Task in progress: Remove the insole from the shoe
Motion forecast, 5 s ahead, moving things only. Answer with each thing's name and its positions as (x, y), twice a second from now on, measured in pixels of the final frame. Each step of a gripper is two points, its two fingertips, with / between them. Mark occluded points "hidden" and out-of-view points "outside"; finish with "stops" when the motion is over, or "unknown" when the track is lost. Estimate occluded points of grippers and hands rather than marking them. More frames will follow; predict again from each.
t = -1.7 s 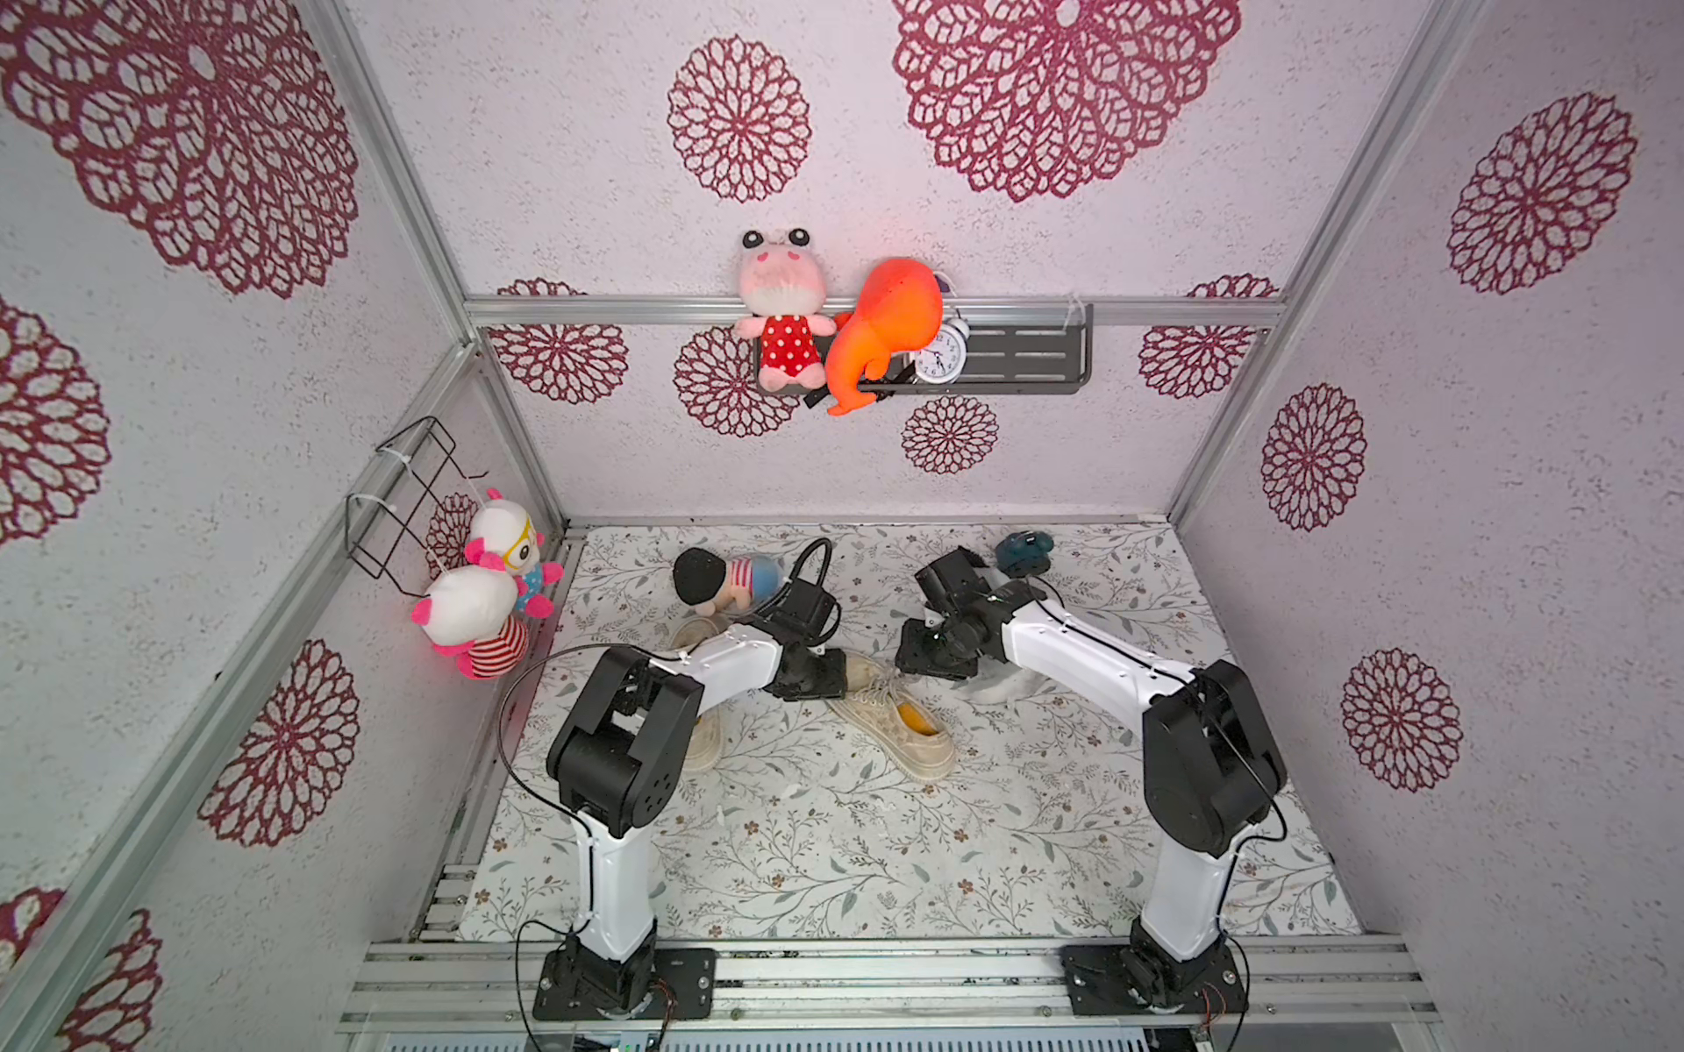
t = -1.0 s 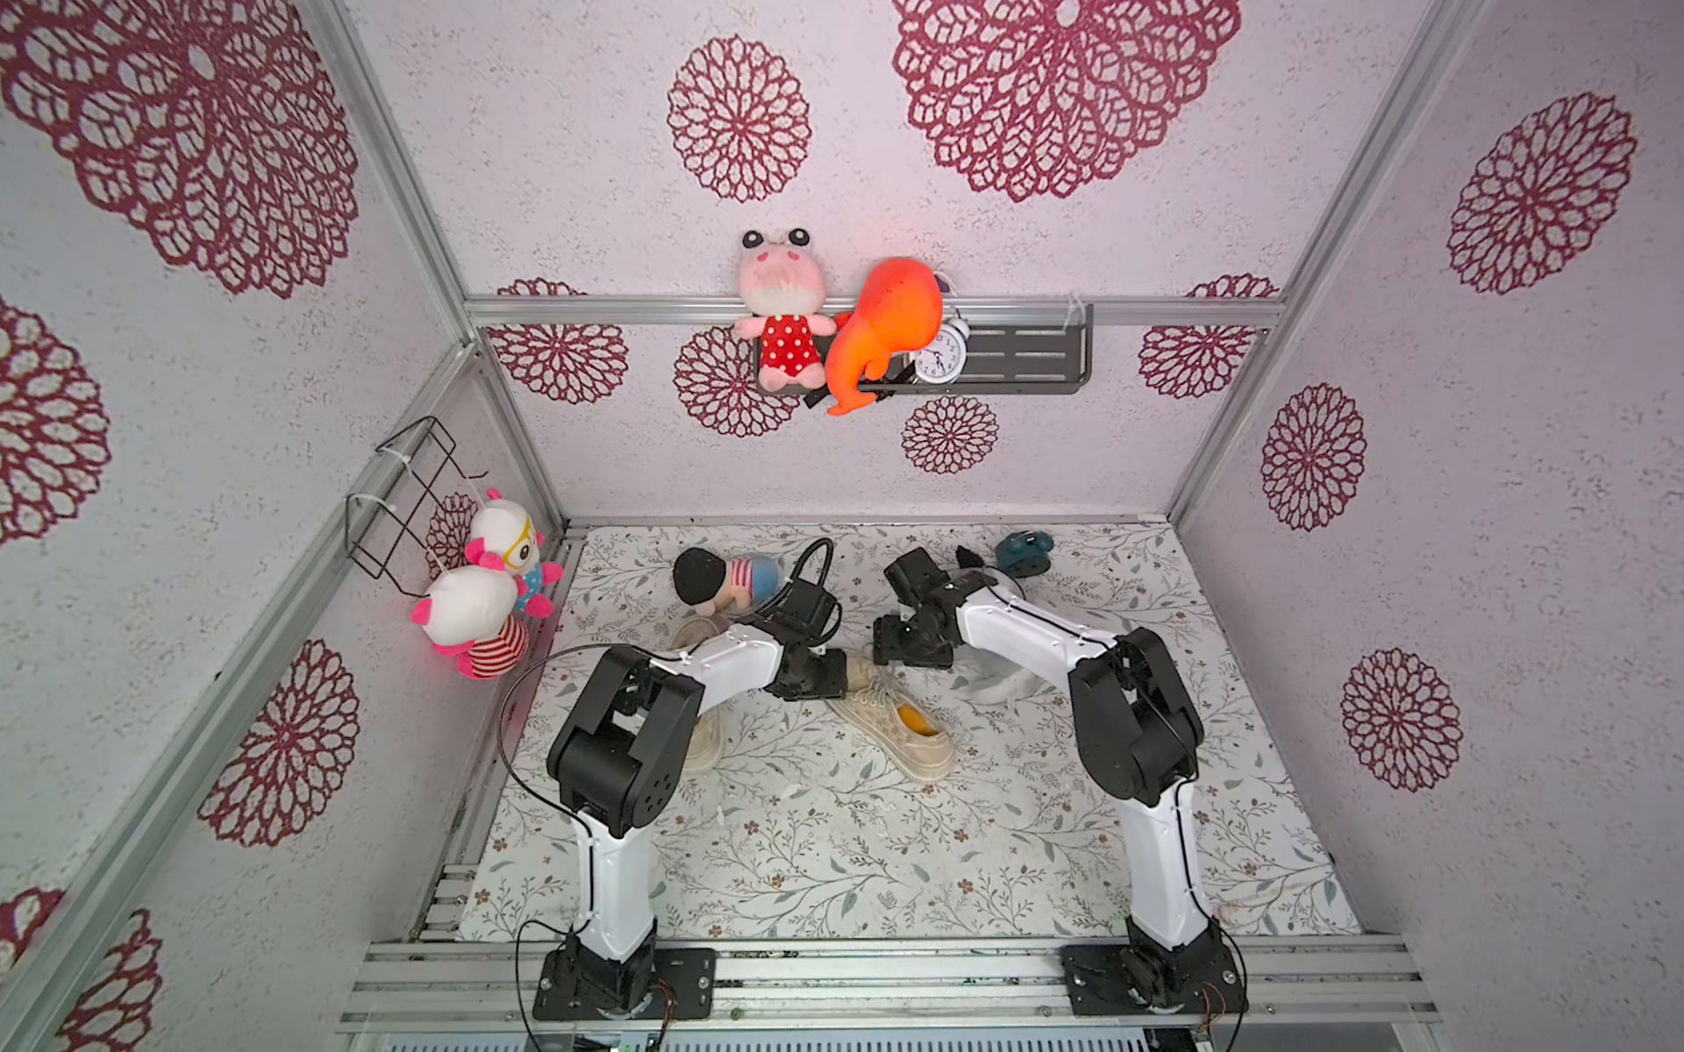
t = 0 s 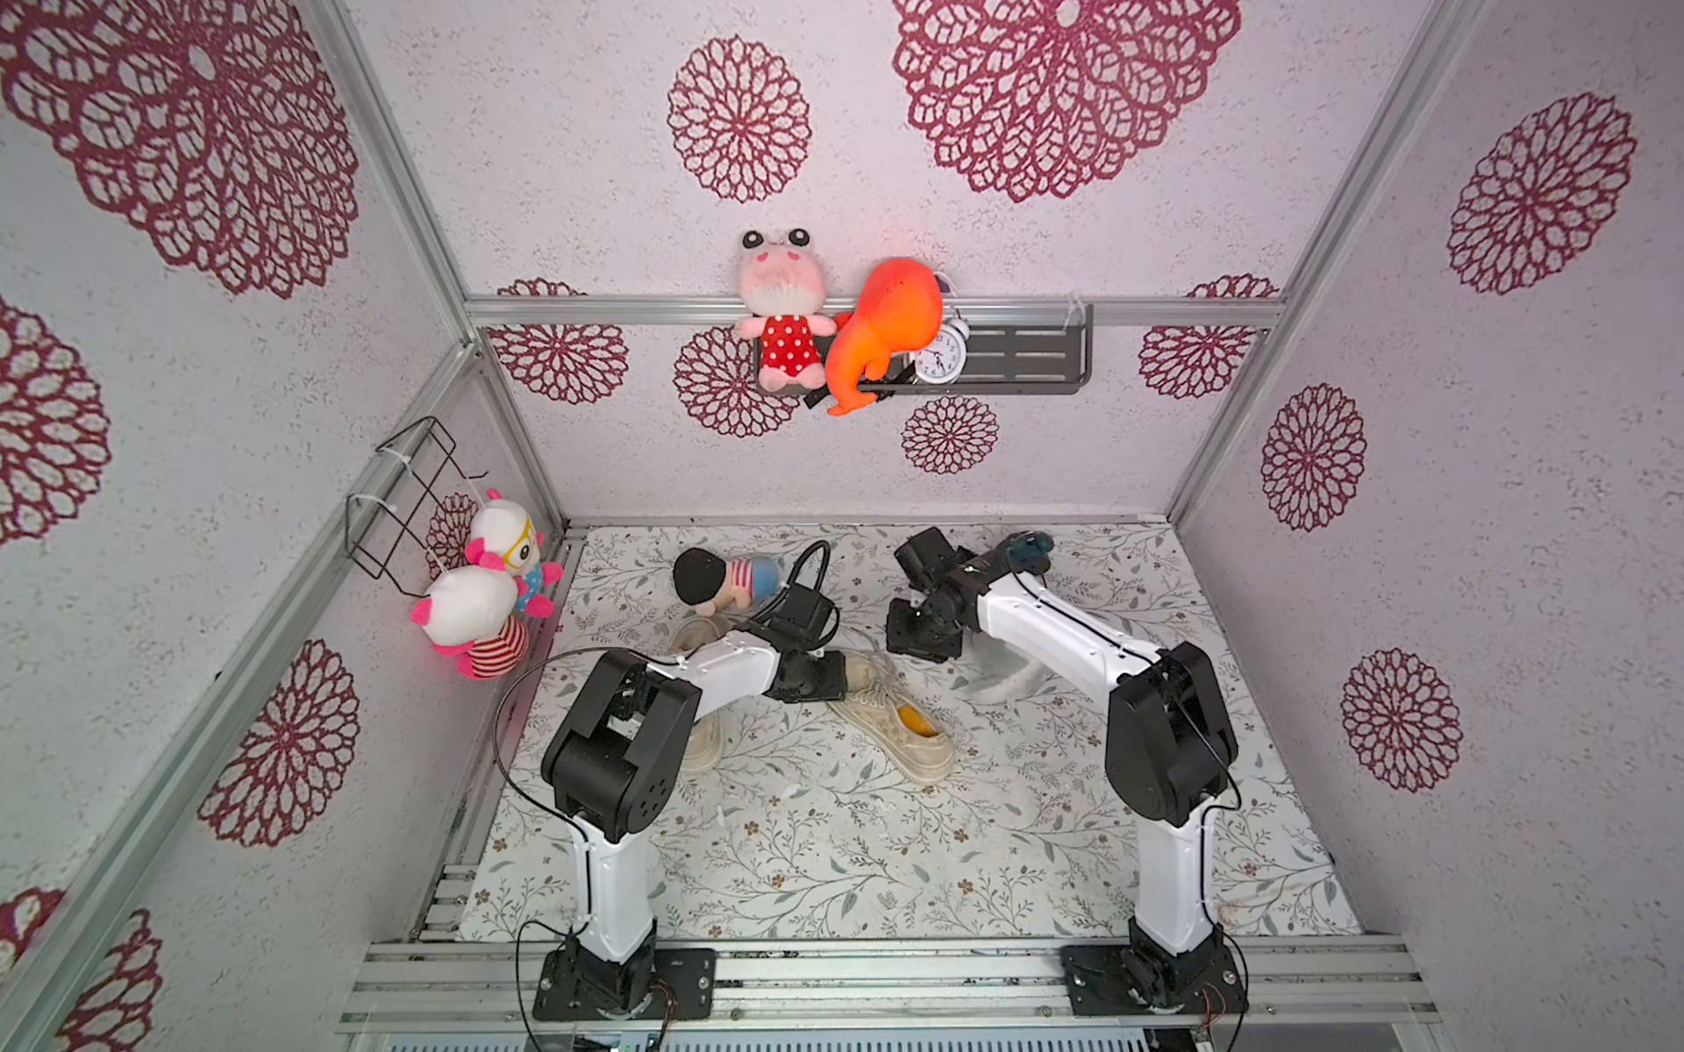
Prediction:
robot's left gripper: (818, 695)/(847, 694) (817, 694)/(847, 693) (817, 664)/(853, 659) (857, 673)/(877, 656) (863, 677)/(877, 665) (868, 668)/(870, 667) (832, 683)/(834, 682) (810, 690)/(811, 688) (774, 702)/(800, 670) (779, 684)/(809, 663) (797, 711)/(829, 690)
robot's right gripper: (889, 645)/(913, 650) (884, 671)/(896, 675) (890, 674)/(892, 675) (887, 661)/(889, 662) (887, 656)/(889, 657) (899, 655)/(900, 656) (944, 676)/(946, 677) (952, 688)/(954, 689) (939, 688)/(962, 695) (893, 715)/(900, 713) (891, 736)/(917, 726)

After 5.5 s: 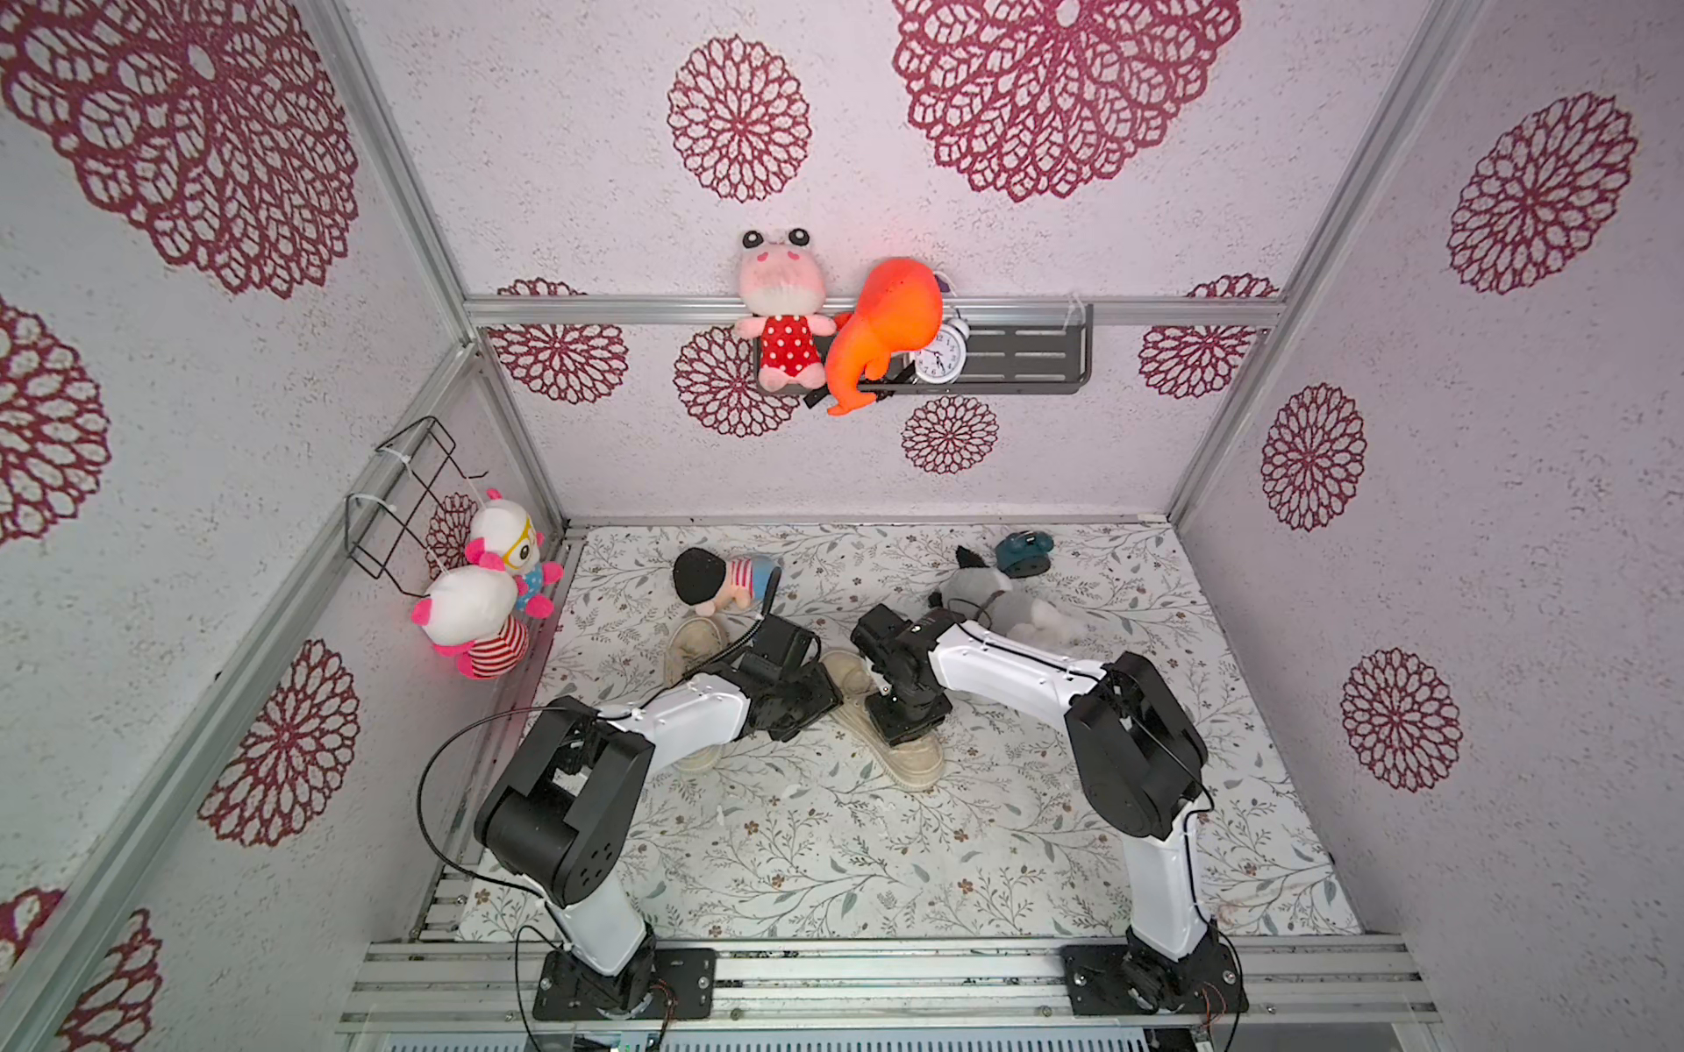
beige sneaker: (884, 718) (882, 714) (876, 704) (876, 689) (868, 684) (868, 683) (869, 680) stops
orange insole: hidden (887, 715) hidden hidden (868, 684) (868, 682) (871, 677) (882, 671) (934, 703) (976, 791) (976, 823)
robot's left gripper: (810, 716)/(841, 695) (807, 705)/(839, 679) (816, 681)/(841, 659) (779, 663)/(815, 642) (793, 727)/(857, 737) (832, 724)/(893, 747) (838, 715)/(886, 735) (844, 710)/(892, 727) (835, 721)/(881, 734) (845, 728)/(902, 747) (804, 677)/(870, 681)
robot's right gripper: (888, 741)/(911, 730) (893, 728)/(897, 727) (877, 704)/(881, 704) (876, 683)/(879, 685) (865, 679)/(868, 681) (866, 679)/(869, 681) (865, 674)/(868, 676) (888, 664)/(891, 666) (928, 684)/(932, 685) (994, 814)/(998, 814) (959, 817)/(1008, 810)

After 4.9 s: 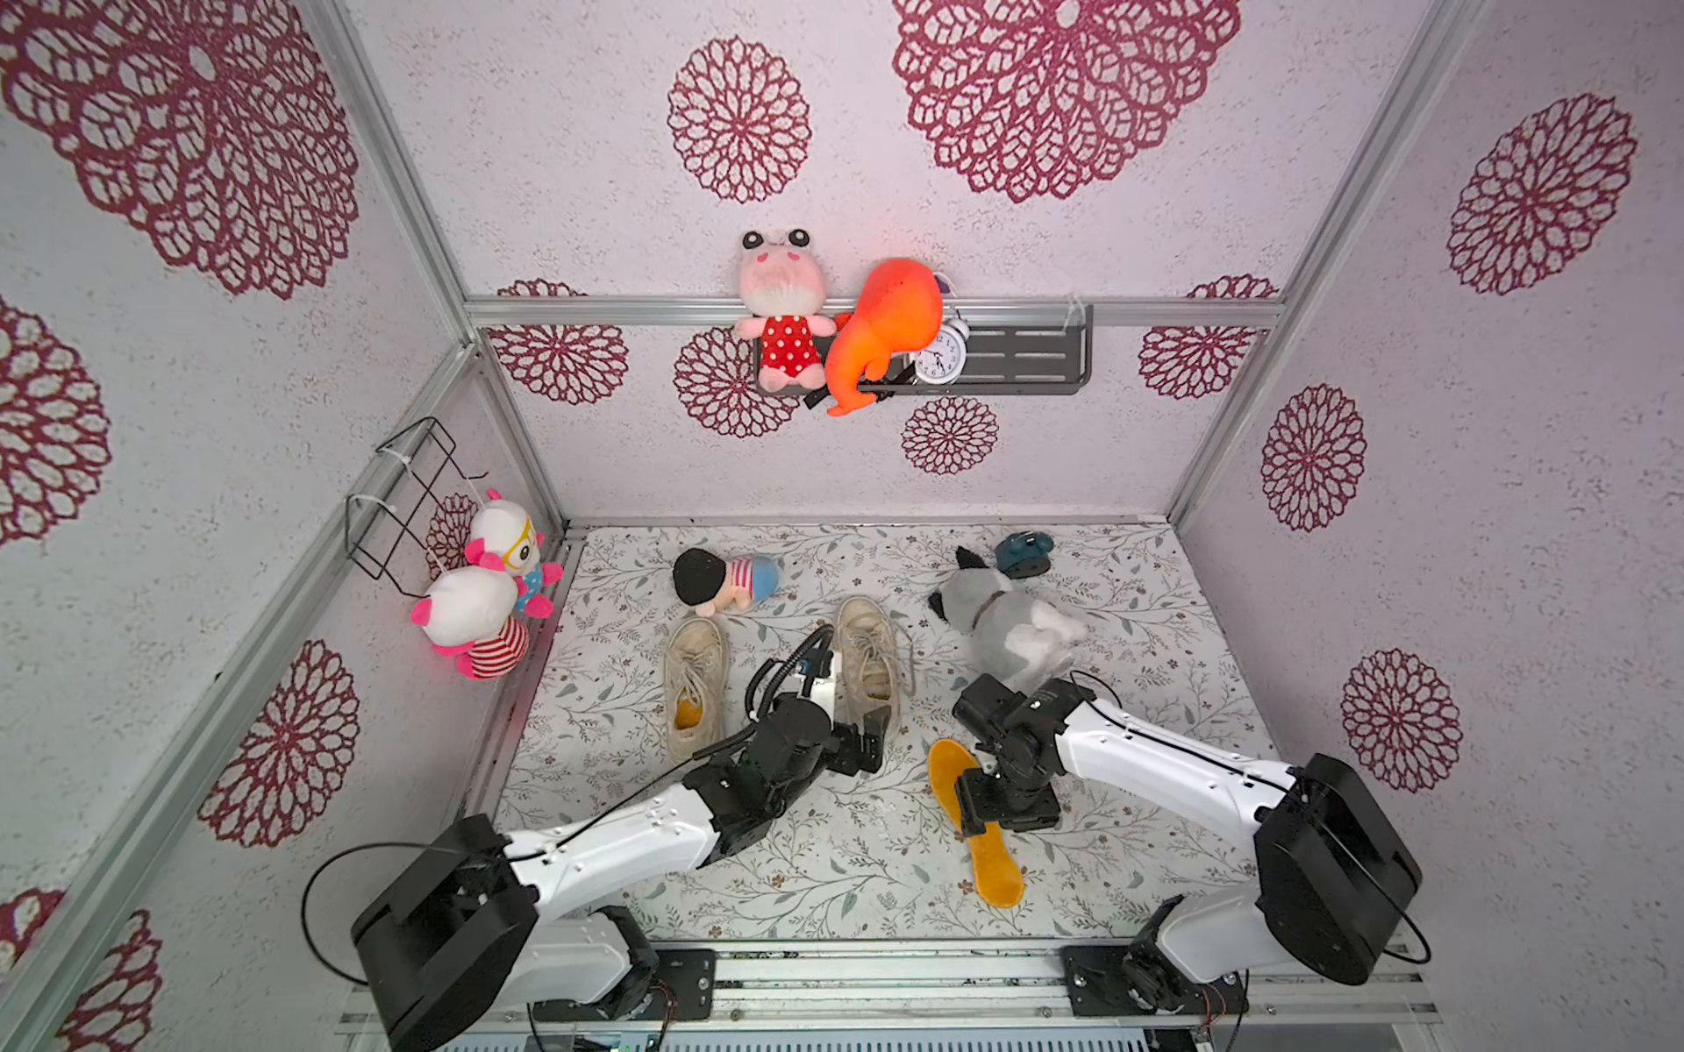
beige sneaker: (866, 668) (868, 668) (868, 668) (868, 668) (868, 668) (874, 662) (887, 640) stops
orange insole: (976, 823) (976, 823) (1000, 826) (1025, 829) (1039, 831) stops
robot's left gripper: (824, 695)/(887, 709) (788, 661)/(844, 643) (827, 679)/(870, 663) (842, 672)/(880, 661) (834, 681)/(871, 673) (860, 661)/(869, 660) (884, 619)/(889, 619) (848, 608)/(885, 607) (685, 704)/(726, 693) (651, 727)/(688, 713) (675, 708)/(677, 708)
robot's right gripper: (966, 833)/(1012, 828) (951, 820)/(991, 812) (984, 820)/(993, 819) (1021, 825)/(1053, 826) (995, 757)/(1047, 764) (993, 758)/(1042, 767) (993, 748)/(1042, 758) (989, 736)/(1037, 745) (969, 724)/(1013, 732) (963, 725)/(1005, 730) (962, 715)/(1001, 720)

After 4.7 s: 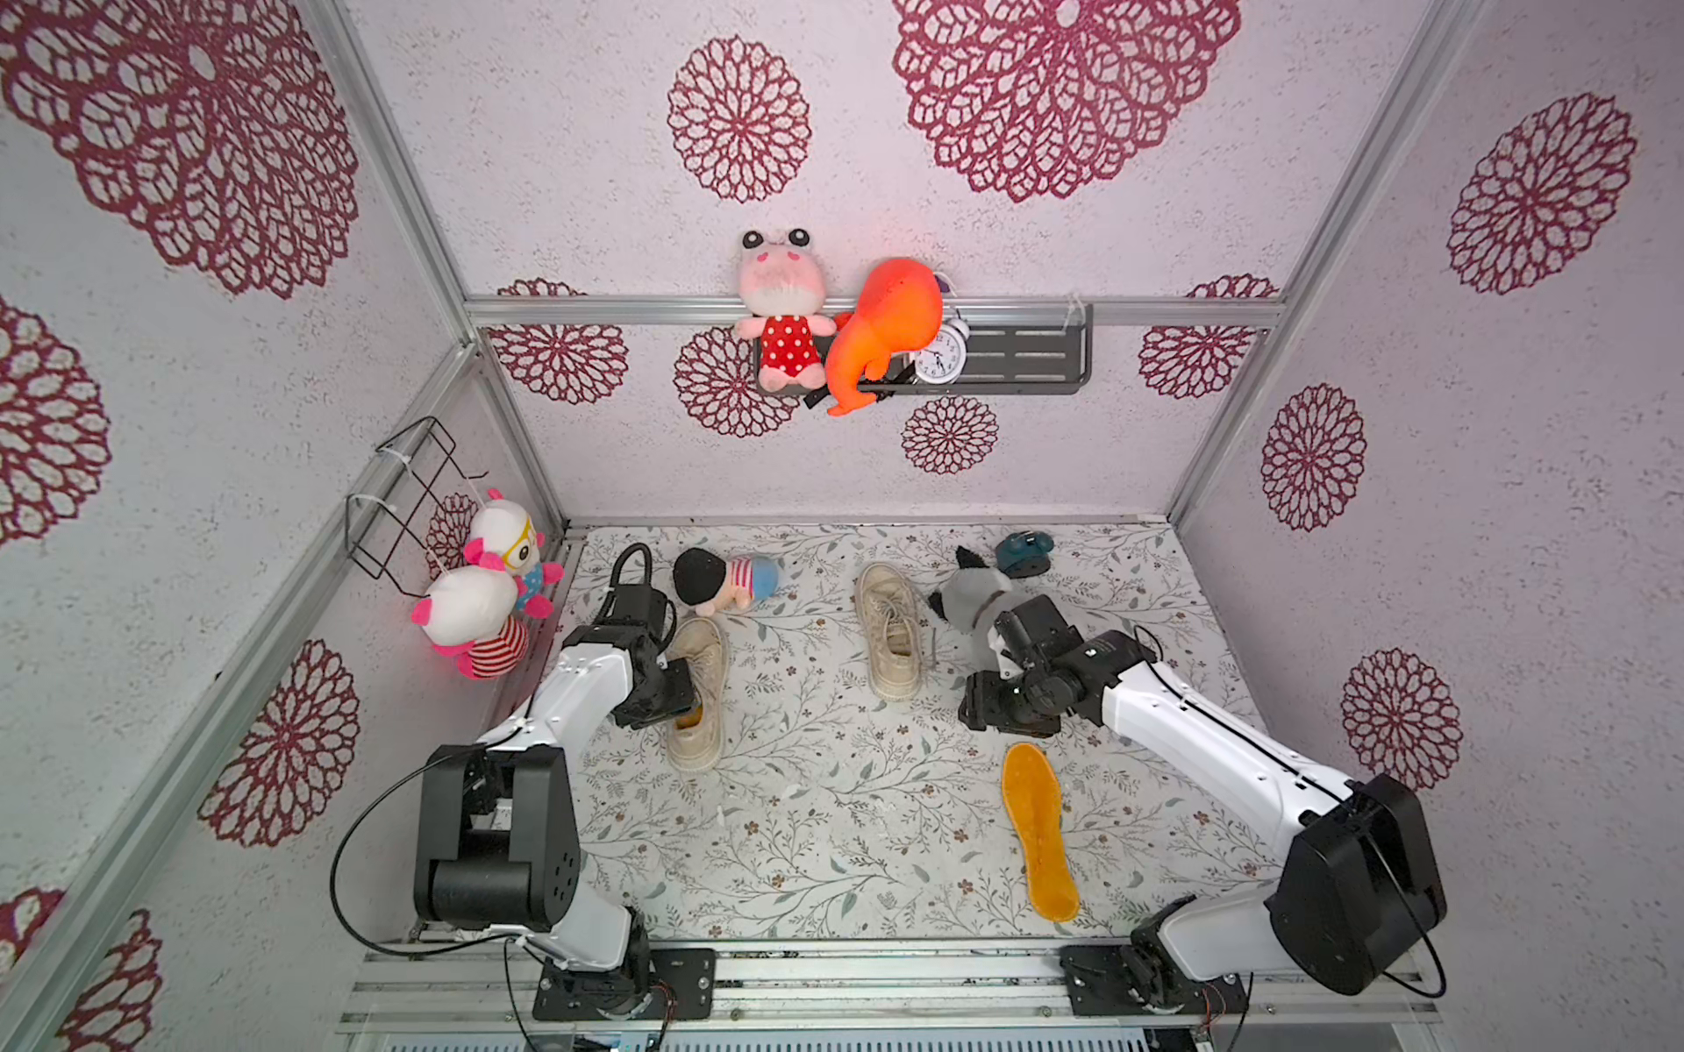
beige sneaker: (695, 692) (708, 689) (834, 718) stops
robot's left gripper: (660, 714)/(685, 707) (694, 703)/(696, 702) (813, 728)/(815, 728) (803, 734)/(831, 736) (736, 704)/(778, 694) (783, 735)/(819, 731) (815, 756)/(825, 755) (817, 757)/(825, 757) (783, 747)/(808, 747) (785, 735)/(812, 737) (814, 720)/(835, 727)
robot's right gripper: (960, 716)/(1001, 721) (963, 713)/(1000, 718) (954, 710)/(987, 715) (918, 725)/(950, 724) (855, 728)/(876, 715) (849, 727)/(853, 724) (854, 699)/(856, 697) (844, 636)/(846, 635) (800, 652)/(806, 649) (822, 612)/(850, 601) (899, 648)/(929, 640)

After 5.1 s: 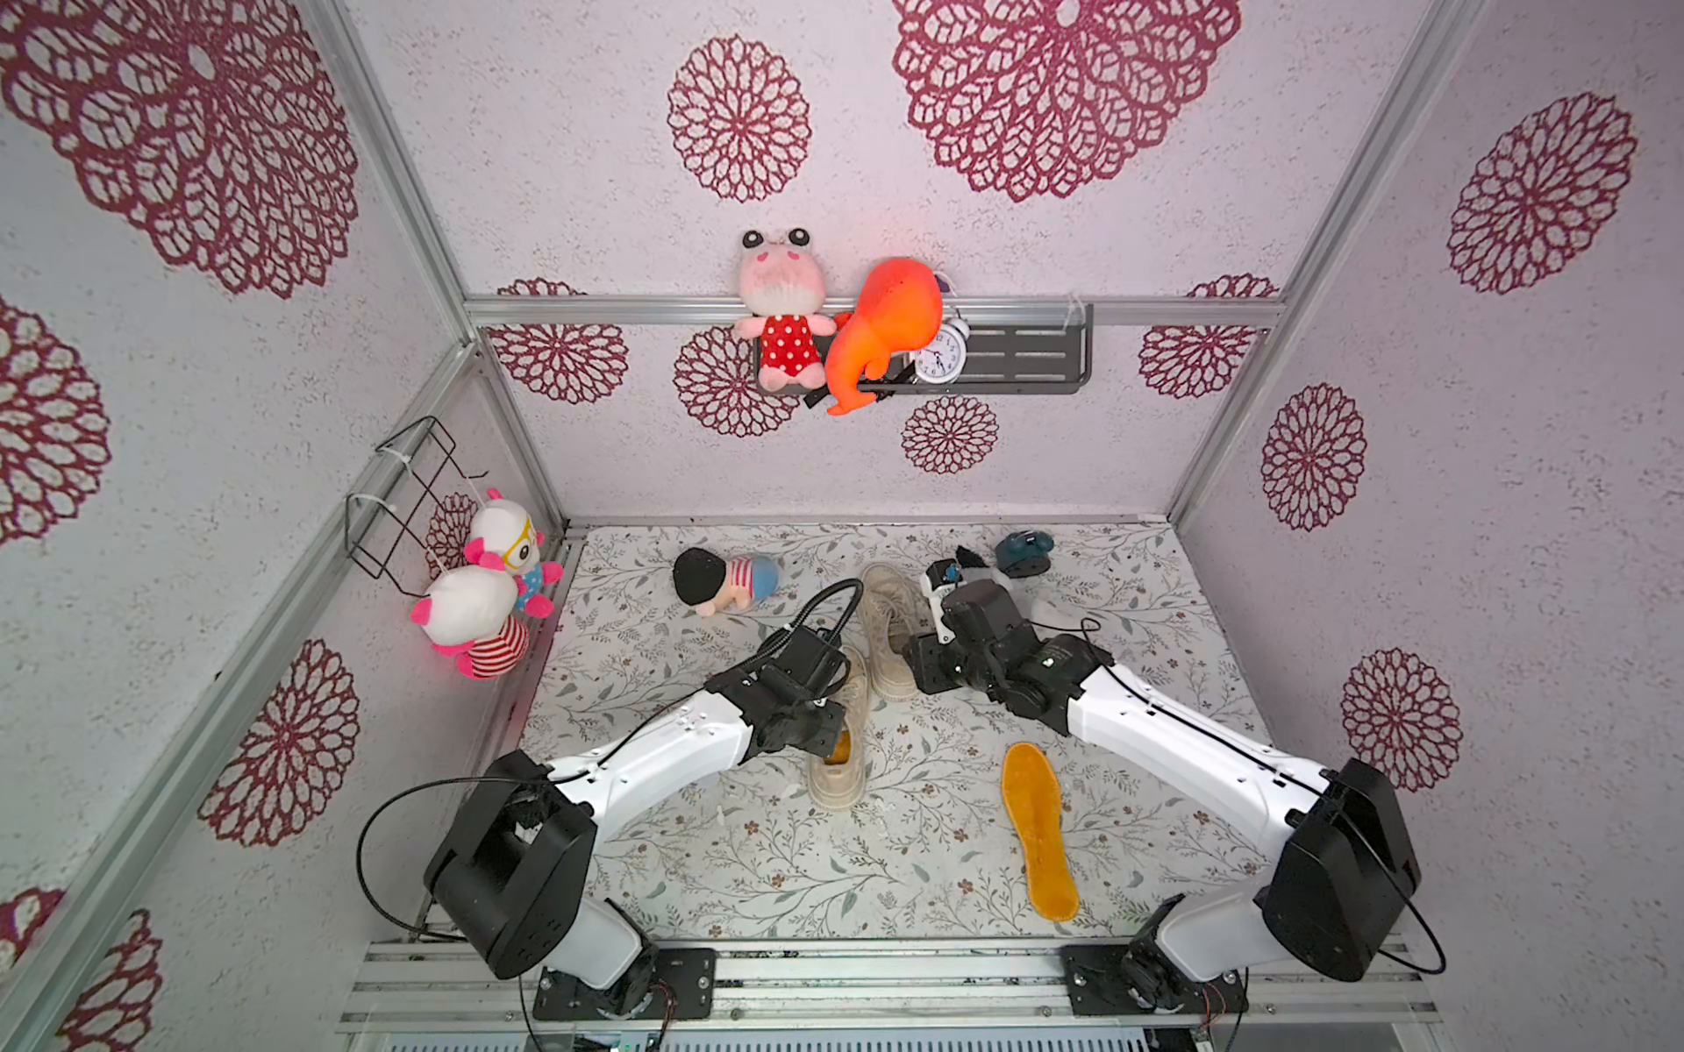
robot's left gripper: (811, 720)/(833, 728) (822, 725)/(838, 733) (822, 721)/(825, 722) (815, 727)/(818, 727) (814, 726)/(817, 726) (805, 728)/(807, 729) (772, 743)/(775, 743) (756, 722)/(759, 721) (758, 671)/(761, 670) (738, 621)/(740, 620) (685, 637)/(731, 611)
robot's right gripper: (905, 652)/(935, 646) (911, 651)/(941, 645) (902, 662)/(930, 655) (847, 736)/(875, 725) (822, 741)/(859, 726) (822, 732)/(847, 723) (816, 708)/(834, 703) (817, 709)/(835, 703) (813, 707)/(843, 697) (859, 696)/(892, 682) (871, 695)/(904, 683)

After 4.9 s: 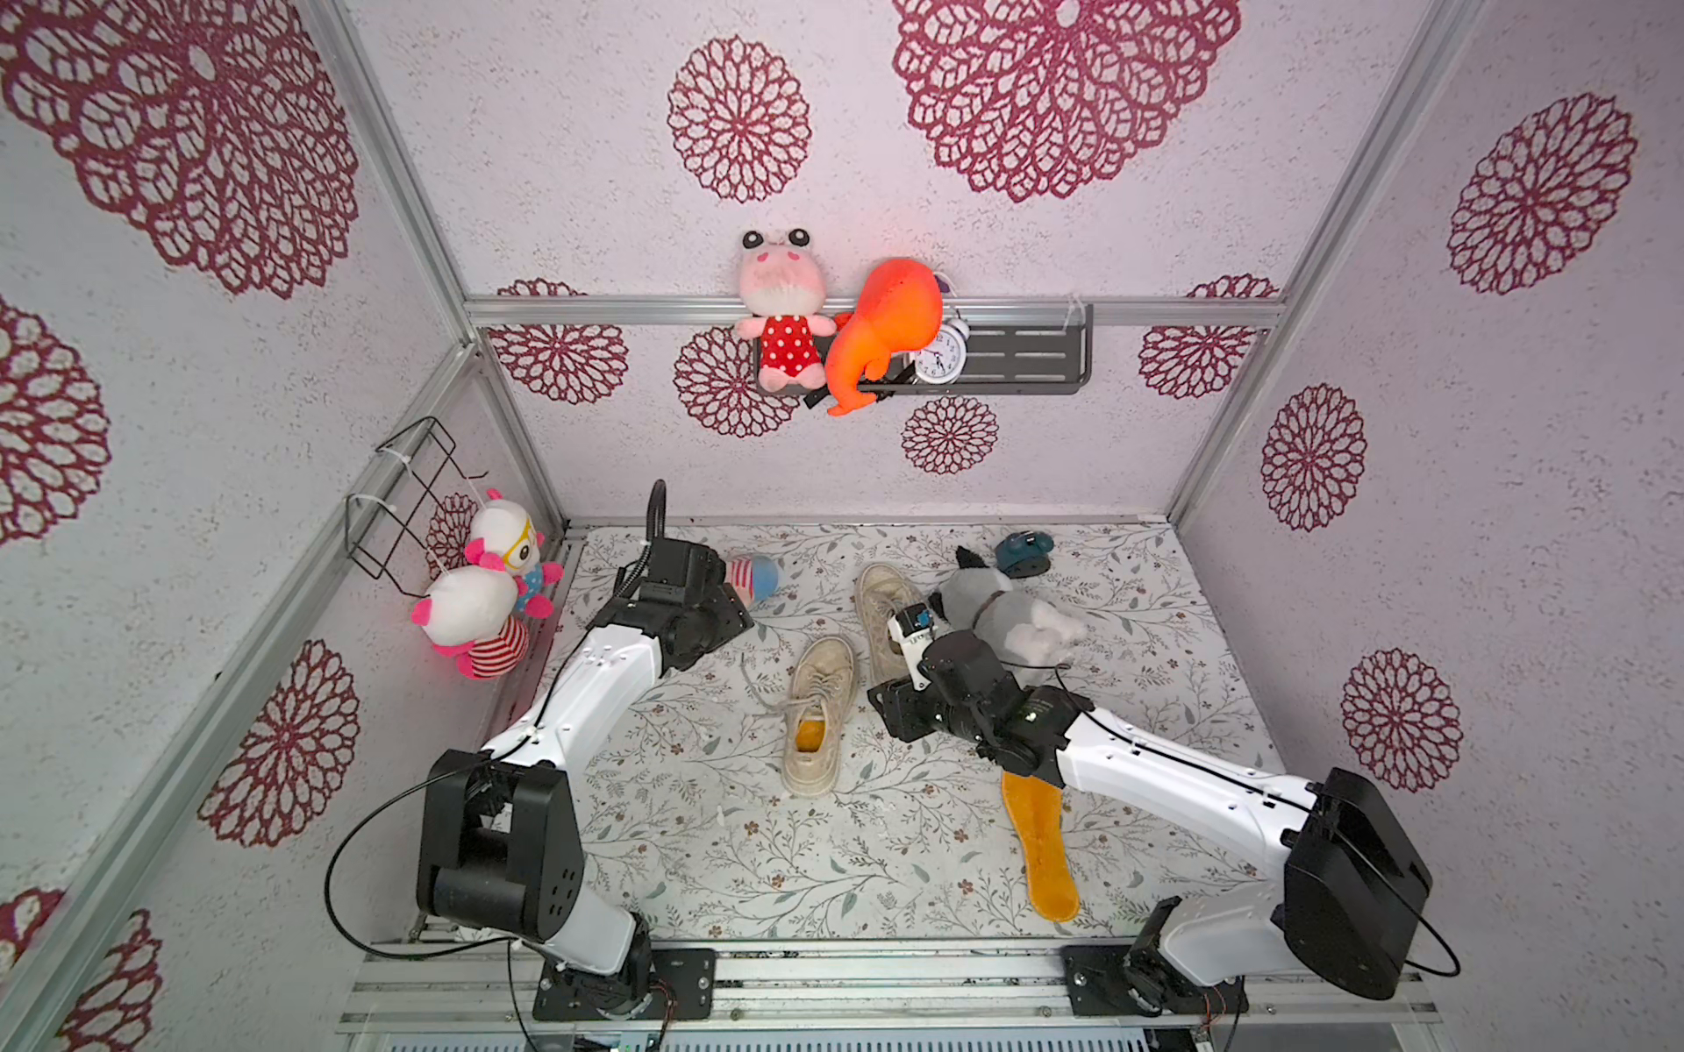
robot's left gripper: (701, 639)/(742, 613) (748, 658)/(789, 671) (772, 703)/(794, 731) (777, 696)/(790, 716) (781, 686)/(789, 698) (793, 679)/(794, 680) (838, 649)/(849, 692) (777, 580)/(832, 630) (689, 662)/(753, 643) (691, 677)/(751, 650) (693, 689)/(753, 663)
robot's right gripper: (870, 695)/(903, 682) (863, 699)/(895, 686) (866, 703)/(895, 692) (875, 709)/(903, 699) (875, 710)/(903, 700) (876, 709)/(904, 700) (897, 708)/(927, 702) (879, 707)/(910, 699) (813, 730)/(847, 718) (850, 722)/(856, 718) (869, 739)/(870, 737)

